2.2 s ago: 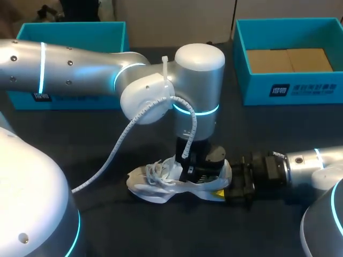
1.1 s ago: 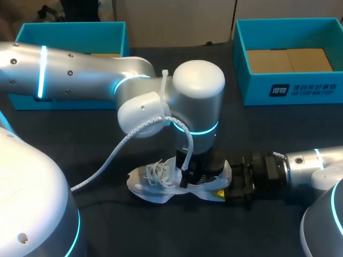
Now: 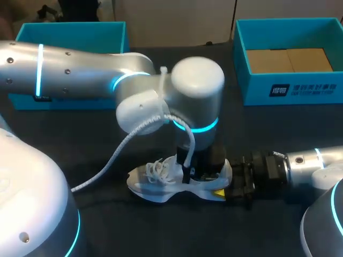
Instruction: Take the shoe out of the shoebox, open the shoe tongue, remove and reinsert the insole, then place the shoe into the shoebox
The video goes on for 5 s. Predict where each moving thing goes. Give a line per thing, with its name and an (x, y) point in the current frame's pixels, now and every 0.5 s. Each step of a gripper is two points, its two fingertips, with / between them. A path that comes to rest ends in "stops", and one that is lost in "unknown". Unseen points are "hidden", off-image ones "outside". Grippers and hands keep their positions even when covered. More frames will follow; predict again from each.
robot's left gripper: (189, 179)/(189, 180) (186, 174)/(186, 174) (183, 171)/(183, 172) (181, 170)/(180, 171) (182, 171)/(181, 173) (182, 167)/(181, 173) (184, 165)/(183, 172) (186, 165)/(184, 173) (190, 167)/(188, 175) (194, 170)/(192, 178) (198, 163)/(197, 169)

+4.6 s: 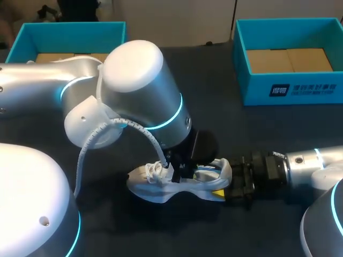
robot's left gripper: (194, 169)/(193, 176) (198, 161)/(197, 167) (202, 159)/(202, 165) (204, 158)/(203, 165) (207, 161)/(207, 161) (204, 159)/(204, 159) (202, 158)/(202, 159) (201, 156)/(200, 164) (198, 157)/(196, 169) (198, 161)/(197, 176) (199, 163)/(198, 179)

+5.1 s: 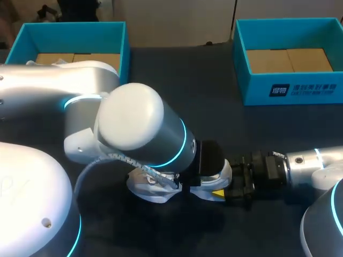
robot's left gripper: (200, 164)/(199, 179) (203, 164)/(203, 179) (206, 163)/(206, 178) (205, 162)/(206, 176) (206, 163)/(206, 174) (208, 166)/(208, 167) (212, 160)/(213, 161) (216, 159)/(216, 161) (217, 158)/(219, 169) (208, 160)/(211, 172) (202, 163)/(205, 175)

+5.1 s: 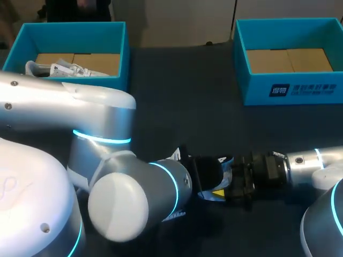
blue insole: (190, 172) (190, 172) (190, 172) (190, 172) (190, 172) (190, 172) (190, 172) (190, 172) (190, 172) (197, 171) (205, 166)
robot's left gripper: (203, 163)/(206, 174) (203, 162)/(206, 173) (205, 163)/(208, 174) (206, 164)/(209, 175) (206, 160)/(210, 171) (208, 160)/(211, 168) (208, 162)/(210, 169) (207, 165)/(210, 172) (208, 168)/(209, 169) (216, 165)/(216, 167) (227, 153)/(228, 155)

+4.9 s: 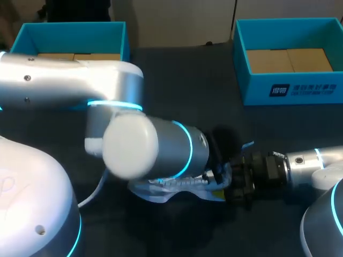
blue insole: (204, 167) (211, 162) (220, 153) (223, 142) (225, 132) (226, 117) (219, 99) (203, 87) (193, 77) (184, 70) (174, 70)
robot's left gripper: (226, 155)/(226, 157) (234, 148)/(235, 149) (242, 135)/(243, 137) (245, 120)/(245, 121) (239, 118)/(239, 119) (242, 97)/(243, 97) (230, 72)/(230, 73) (205, 62)/(205, 63) (199, 54)/(198, 55) (186, 41)/(185, 41) (174, 39)/(174, 40)

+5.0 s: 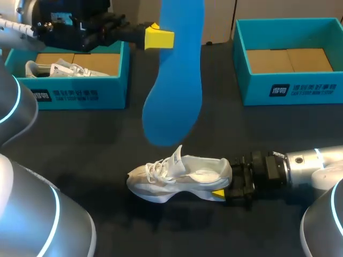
robot's right gripper: (212, 192)/(211, 171) (212, 192)/(211, 171) (212, 192)/(211, 171) (214, 194)/(213, 169) (225, 192)/(222, 167) (228, 185)/(227, 160) (225, 177)/(226, 154) (216, 174)/(220, 152) (212, 175)/(218, 151) (210, 171)/(216, 147) (201, 159)/(207, 134)

